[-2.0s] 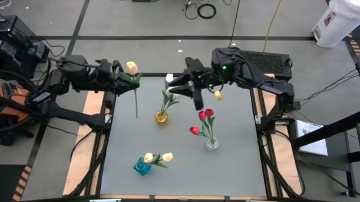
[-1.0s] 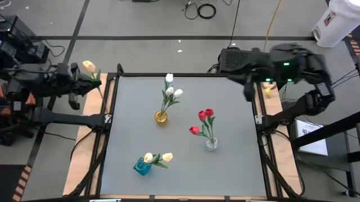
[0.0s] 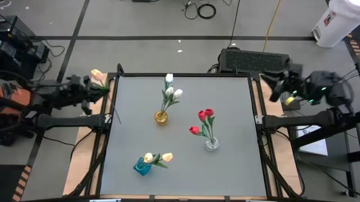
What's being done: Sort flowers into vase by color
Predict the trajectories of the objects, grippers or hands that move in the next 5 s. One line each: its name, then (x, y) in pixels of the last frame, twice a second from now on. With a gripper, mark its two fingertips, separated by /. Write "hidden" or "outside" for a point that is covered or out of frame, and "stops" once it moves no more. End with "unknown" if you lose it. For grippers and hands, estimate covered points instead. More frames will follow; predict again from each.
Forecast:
peach tulip: (105, 92) (115, 101) (122, 111) (118, 120) (117, 123) (116, 125) (109, 135) (111, 143) (114, 150) (122, 154) (129, 157)
robot's left gripper: (110, 89)/(110, 90) (124, 104)/(124, 105) (131, 111)/(131, 111) (130, 114)/(130, 114) (119, 129)/(119, 130) (124, 127)/(123, 127) (110, 142)/(109, 143) (106, 152)/(105, 153) (118, 155)/(117, 155) (126, 159)/(125, 159) (133, 161)/(132, 161)
robot's right gripper: (260, 74)/(262, 72) (242, 84)/(244, 82) stops

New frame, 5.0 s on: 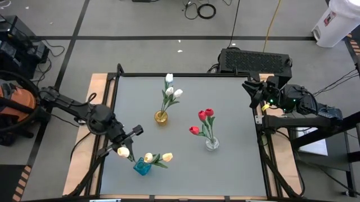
peach tulip: (129, 157) (132, 158) (133, 159) (132, 159) (131, 160) (136, 163) (136, 163) (134, 164) (130, 164) (126, 162) (123, 161)
robot's left gripper: (133, 161)/(132, 161) (136, 161)/(135, 162) (136, 161)/(135, 162) (135, 162)/(135, 162) (136, 161)/(132, 164) (136, 161)/(131, 165) (136, 162)/(130, 165) (136, 163)/(125, 168) (134, 160)/(124, 166) (132, 153)/(123, 160) (131, 143)/(123, 151)

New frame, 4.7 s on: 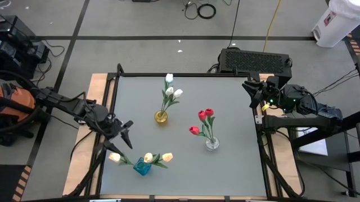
robot's left gripper: (132, 149)/(123, 157) (130, 139)/(122, 147) (119, 120)/(113, 129) (103, 105)/(98, 113) (99, 102)/(97, 105) stops

